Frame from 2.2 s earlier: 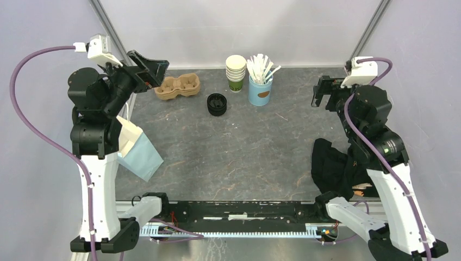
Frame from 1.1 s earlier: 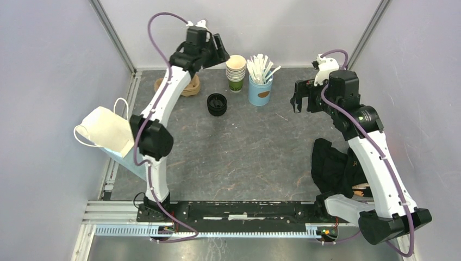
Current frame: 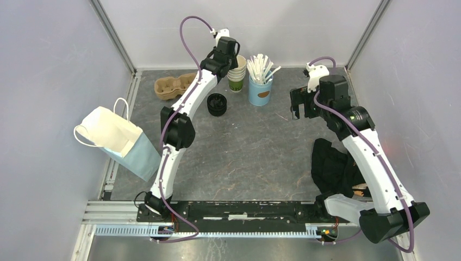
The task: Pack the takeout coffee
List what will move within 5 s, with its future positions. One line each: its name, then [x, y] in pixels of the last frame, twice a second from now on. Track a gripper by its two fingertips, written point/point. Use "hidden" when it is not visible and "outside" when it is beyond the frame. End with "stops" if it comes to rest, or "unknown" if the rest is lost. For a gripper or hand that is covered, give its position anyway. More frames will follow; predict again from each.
green paper cup: [236, 68] [237, 68] [237, 69] [237, 69] [238, 69] [237, 69] [237, 69] [235, 67] [231, 62] [236, 82] [244, 119]
robot's left gripper: [227, 62]/[233, 61] [226, 62]/[232, 61] [226, 62]/[231, 61] [225, 62]/[230, 61] [226, 65]/[229, 64] [226, 63]/[228, 63] [227, 63]/[227, 63] [224, 61]/[224, 61] [220, 55]/[220, 55] [217, 46]/[217, 46] [229, 77]/[229, 77]
robot's right gripper: [292, 108]/[314, 102] [292, 108]/[315, 102] [292, 109]/[314, 103] [292, 109]/[314, 103] [292, 109]/[314, 103] [292, 109]/[314, 103] [292, 109]/[314, 103] [292, 109]/[314, 103] [291, 110]/[314, 104] [288, 111]/[310, 104] [289, 124]/[311, 115]

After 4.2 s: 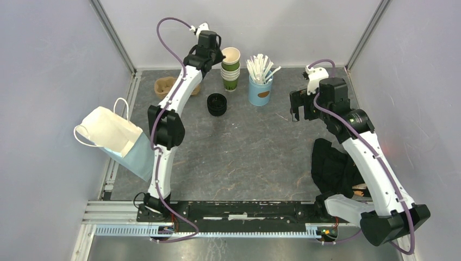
green paper cup: [230, 60] [239, 97] [248, 133] [256, 158] [260, 160] [264, 162] stops
robot's left gripper: [220, 55]/[220, 55] [212, 37]/[212, 37] [244, 125]/[244, 125] [249, 145]/[249, 145] [256, 149]/[256, 149] [237, 131]/[253, 136] [209, 98]/[222, 95] [209, 97]/[216, 96] [205, 98]/[212, 97] [205, 99]/[209, 98] [207, 99]/[209, 99]
robot's right gripper: [291, 110]/[313, 104] [287, 112]/[309, 104] [289, 131]/[310, 123] [287, 139]/[307, 130] [287, 140]/[306, 132] [285, 140]/[306, 134] [283, 133]/[303, 126] [277, 137]/[295, 126] stops

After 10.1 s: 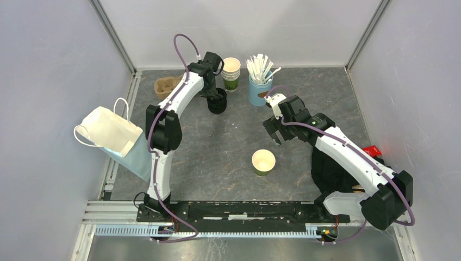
black cup lid: [217, 97] [217, 95] [217, 92] [219, 88] [222, 91] [223, 93] stops
robot's left gripper: [207, 97]/[207, 97] [206, 98]/[206, 98] [203, 98]/[210, 97] [214, 94]/[227, 94] [218, 99]/[226, 100] [220, 99]/[225, 99] [221, 100]/[225, 100] stops

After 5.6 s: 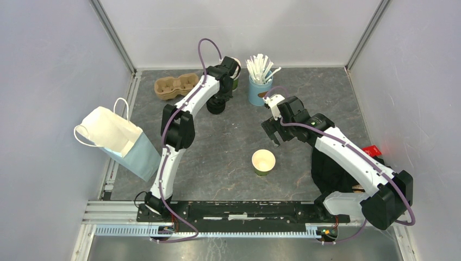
black cup lid: [223, 94] [219, 93] [216, 87] [227, 78] [240, 75] [243, 80] [244, 83] [246, 84] [248, 85] [253, 98] [259, 144]
robot's left gripper: [224, 101]/[225, 101] [223, 98]/[224, 99] [223, 91]/[224, 91] [231, 72]/[232, 72] [236, 64]/[235, 64] [237, 73]/[237, 73] [243, 77]/[243, 77] [244, 79]/[244, 79] [248, 80]/[247, 80] [247, 93]/[243, 87] [225, 109]/[234, 100]
robot's right gripper: [273, 139]/[291, 126] [273, 139]/[290, 126] [273, 139]/[291, 127] [264, 121]/[284, 110] [261, 85]/[277, 78] [242, 89]/[249, 89] [244, 85]/[251, 86] [247, 86]/[252, 87] [248, 87]/[253, 88] [254, 96]/[262, 96] [257, 148]/[269, 137]

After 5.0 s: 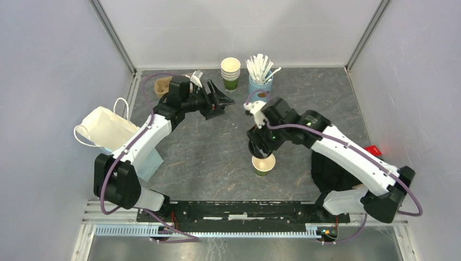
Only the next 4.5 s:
black cup lid: [259, 148] [262, 155] [264, 158] stops
robot's left gripper: [225, 111]/[234, 102] [227, 124]/[237, 116] [226, 124]/[236, 116] [226, 125]/[236, 116] [226, 125]/[236, 116] [227, 125]/[237, 116] [227, 124]/[237, 116] [230, 127]/[240, 118] [244, 149]/[253, 146] [244, 160]/[251, 156]
robot's right gripper: [257, 151]/[268, 140] [259, 161]/[270, 148] [261, 163]/[271, 150] [260, 164]/[270, 152] [260, 165]/[270, 152] [261, 166]/[271, 153] [260, 166]/[271, 152] [255, 156]/[270, 141] [283, 155]/[294, 152] [280, 161]/[285, 161]

